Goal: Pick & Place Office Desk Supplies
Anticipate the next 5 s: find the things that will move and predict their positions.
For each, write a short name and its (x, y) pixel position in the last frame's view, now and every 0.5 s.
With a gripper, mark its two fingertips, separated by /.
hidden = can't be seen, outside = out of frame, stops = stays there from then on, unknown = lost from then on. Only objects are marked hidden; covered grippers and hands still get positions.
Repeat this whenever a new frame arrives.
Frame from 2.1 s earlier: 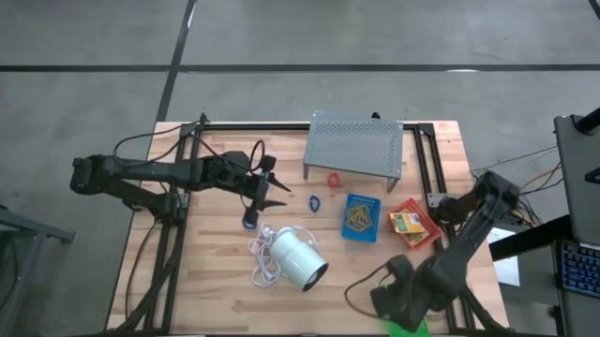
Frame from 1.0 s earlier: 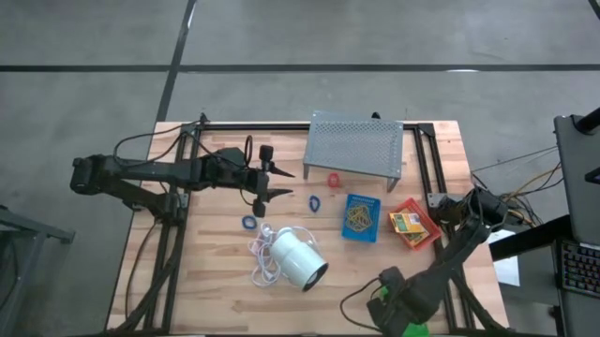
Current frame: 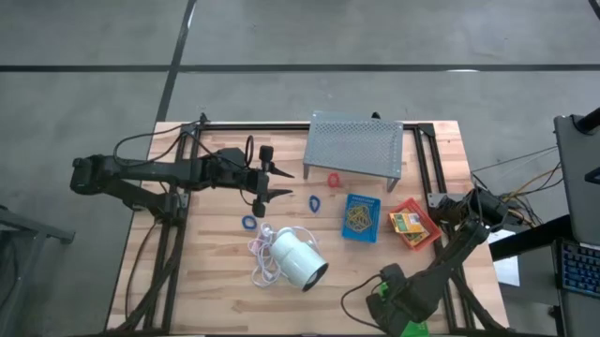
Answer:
robot's right gripper: (394, 298)/(395, 298) (395, 296)/(397, 296) (393, 299)/(395, 298) (393, 300)/(394, 299) (391, 303)/(393, 302) (386, 310)/(388, 309) (385, 314)/(385, 312) (385, 314)/(385, 312) (388, 308)/(389, 307) stops

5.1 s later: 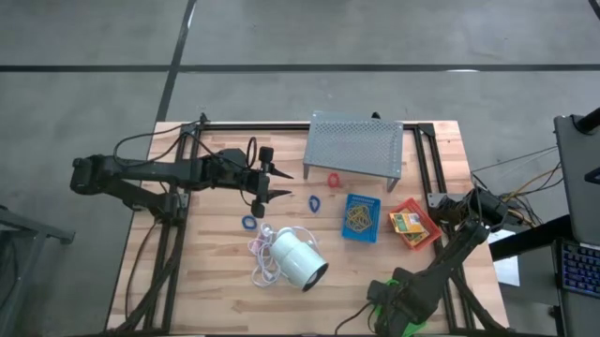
robot's right gripper: (387, 312)/(390, 303) (383, 317)/(387, 308) (387, 318)/(390, 311) (365, 267)/(369, 262) (354, 246)/(356, 240) (352, 245)/(354, 240) (347, 236)/(349, 231) (340, 200)/(343, 196) (339, 185)/(341, 181) (336, 212)/(338, 208) (315, 211)/(317, 207)

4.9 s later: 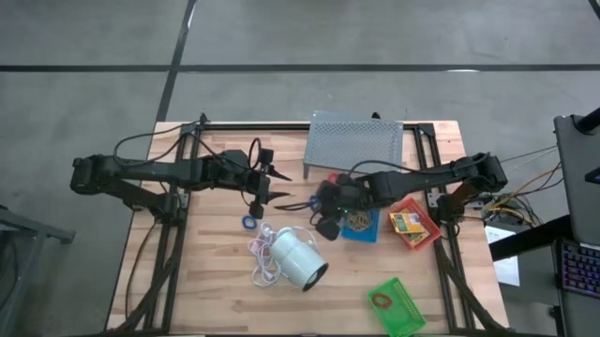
robot's right gripper: (318, 211)/(320, 207) (313, 211)/(315, 207) (331, 195)/(333, 192) (344, 194)/(346, 190) (330, 193)/(332, 190) (333, 187)/(335, 183) (332, 187)/(335, 186) (331, 188)/(332, 187) (331, 183)/(333, 183) (334, 180)/(336, 179) (328, 185)/(330, 185)

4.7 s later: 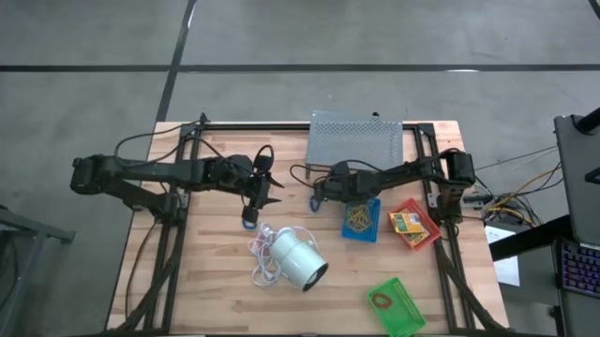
blue basket of rubber bands: (361, 218) (362, 219) (363, 220) (363, 221) (363, 221) (363, 222) (365, 224) (369, 228) stops
robot's right gripper: (334, 180)/(335, 179) (330, 185)/(331, 185) (331, 183)/(332, 182) (330, 184)/(332, 183) (332, 180)/(333, 180) (331, 184)/(332, 183) (320, 201)/(322, 200) (335, 215)/(336, 214) (330, 213)/(331, 211) stops

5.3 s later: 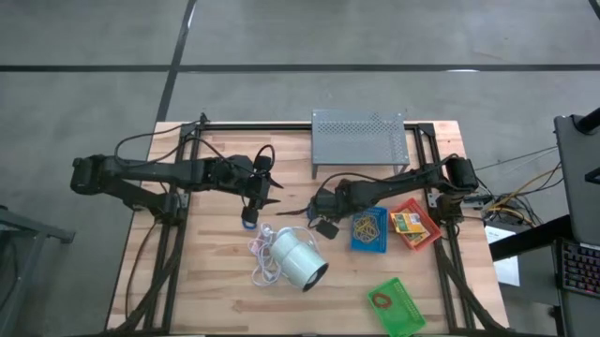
red hair tie: hidden hidden hidden hidden hidden hidden hidden hidden (352, 210) (368, 246) hidden
robot's right gripper: (329, 211)/(330, 210) (329, 211)/(330, 209) (333, 211)/(337, 207) (333, 215)/(337, 209) (333, 216)/(337, 211) (334, 214)/(337, 212) (335, 211)/(335, 210) (334, 201)/(334, 201) (349, 206)/(349, 206) (371, 256)/(371, 256) (384, 303)/(384, 303)

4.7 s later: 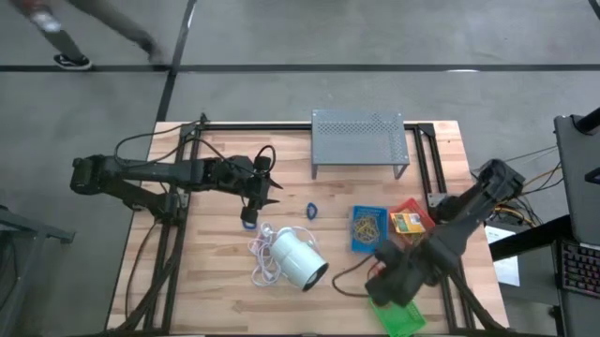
red hair tie: (378, 271) hidden hidden hidden hidden hidden hidden (385, 312) stops
robot's right gripper: (381, 280)/(381, 280) (385, 307)/(385, 307) (395, 310)/(395, 310) (391, 313)/(391, 312) (386, 314)/(389, 311) (385, 306)/(391, 299) (369, 285)/(374, 280) (361, 239)/(366, 234) (339, 201)/(343, 195) (320, 187)/(321, 181) (315, 179)/(315, 174)

